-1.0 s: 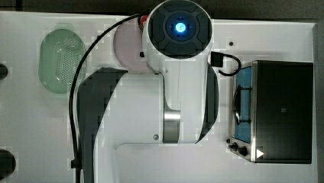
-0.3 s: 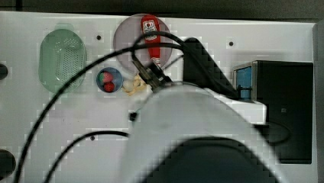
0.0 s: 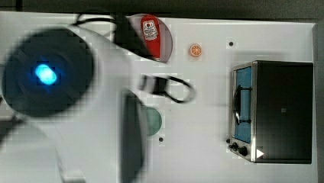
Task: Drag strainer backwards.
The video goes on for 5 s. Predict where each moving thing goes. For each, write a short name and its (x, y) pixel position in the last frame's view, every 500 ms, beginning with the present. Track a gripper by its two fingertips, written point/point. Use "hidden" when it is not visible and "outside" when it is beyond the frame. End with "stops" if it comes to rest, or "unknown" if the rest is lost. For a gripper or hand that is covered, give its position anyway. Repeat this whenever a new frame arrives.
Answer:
green oval strainer: (63, 61) (63, 61) (63, 61) (63, 61) (63, 61) (63, 66) (64, 73) (65, 80) (65, 93) (65, 106) (65, 120)
gripper: (136, 91)/(114, 59) (81, 100)/(69, 75) (61, 94)/(57, 70) (59, 82)/(60, 60) (69, 81)/(70, 61) (67, 91)/(67, 72) (66, 99)/(67, 79) (63, 108)/(63, 88) (59, 123)/(59, 103) (61, 137)/(60, 116) (60, 148)/(60, 126)

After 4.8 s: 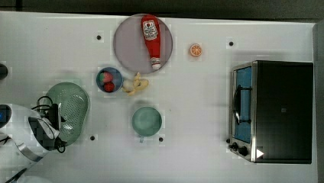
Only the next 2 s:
green oval strainer: (65, 114) (64, 128) (64, 132) (64, 136) (64, 138)
gripper: (59, 142)/(59, 121) (62, 155)/(61, 134) (56, 164)/(55, 142) (52, 165)/(50, 143) (49, 140)/(46, 115)

